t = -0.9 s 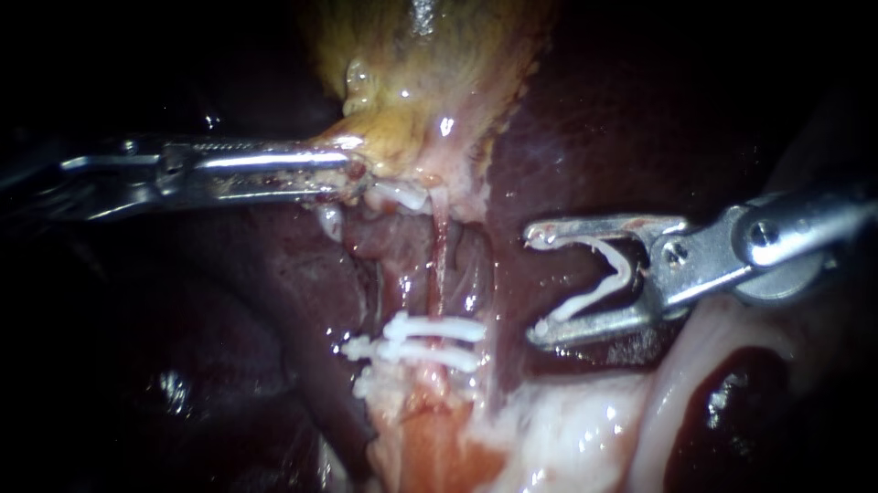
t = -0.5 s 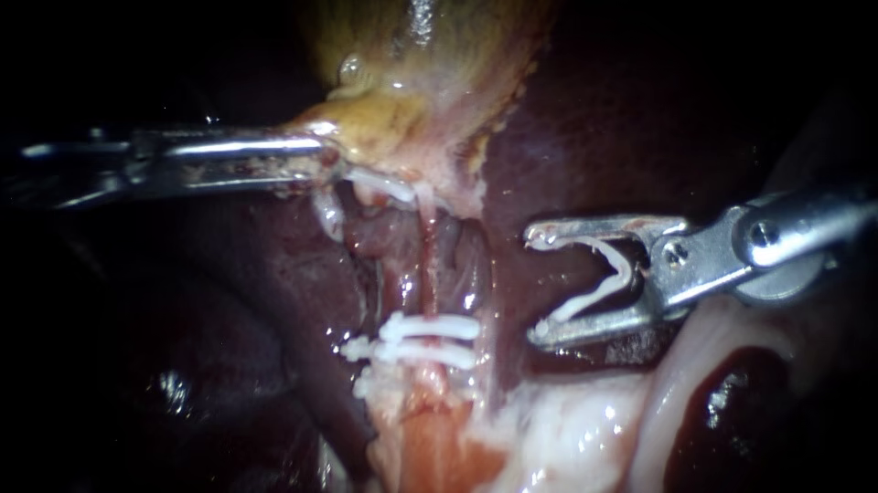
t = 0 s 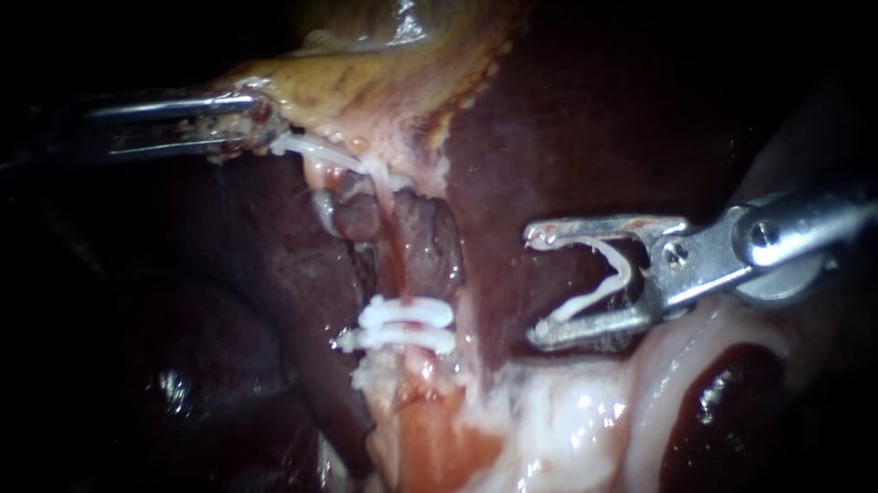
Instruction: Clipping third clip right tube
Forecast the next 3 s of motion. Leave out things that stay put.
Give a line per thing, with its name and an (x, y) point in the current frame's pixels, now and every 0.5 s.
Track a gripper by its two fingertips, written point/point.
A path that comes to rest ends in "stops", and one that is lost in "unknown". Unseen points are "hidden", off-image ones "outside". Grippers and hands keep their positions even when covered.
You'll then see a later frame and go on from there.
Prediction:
white surgical clip: (590, 278) (524, 266) (451, 255) (375, 246) (354, 242) (357, 243) (363, 242)
right gripper: (527, 234)/(531, 337) (464, 226)/(457, 322) (407, 218)/(383, 307) (326, 211)/(309, 295) (298, 205)/(282, 291) (294, 232)/(287, 280) (296, 247)/(295, 269)

